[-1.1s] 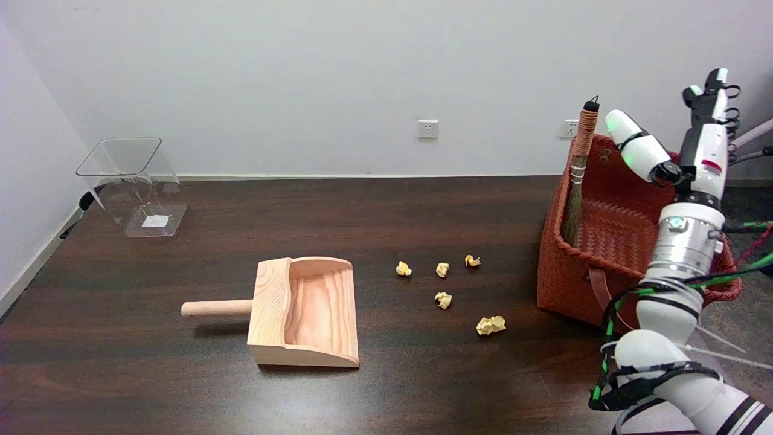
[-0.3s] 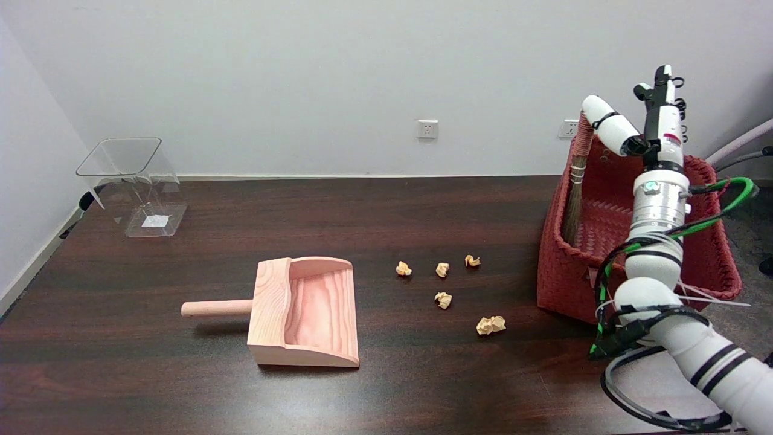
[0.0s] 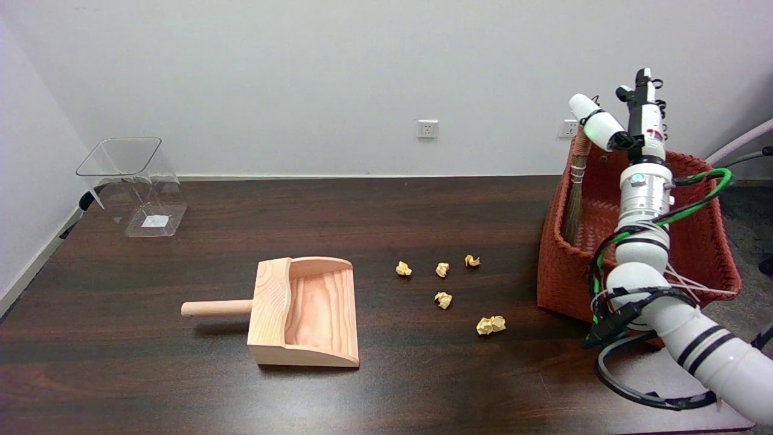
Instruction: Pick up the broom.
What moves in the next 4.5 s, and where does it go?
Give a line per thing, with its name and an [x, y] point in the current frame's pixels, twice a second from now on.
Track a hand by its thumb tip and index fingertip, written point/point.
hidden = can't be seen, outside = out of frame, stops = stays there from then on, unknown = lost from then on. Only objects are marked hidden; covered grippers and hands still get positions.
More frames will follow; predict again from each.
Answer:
small straw hand broom: [579, 173] [579, 170] [580, 170] [603, 175] [622, 164] [629, 135] [621, 117] [585, 114] [556, 129] [539, 139]
white five-fingered robot hand: [575, 99]/[644, 71] [558, 103]/[613, 79] [553, 106]/[582, 95] [567, 110]/[594, 114] [586, 92]/[608, 102] [597, 54]/[610, 68] [595, 23]/[603, 40] [558, 11]/[568, 31] [527, 25]/[538, 47] [508, 34]/[521, 56]

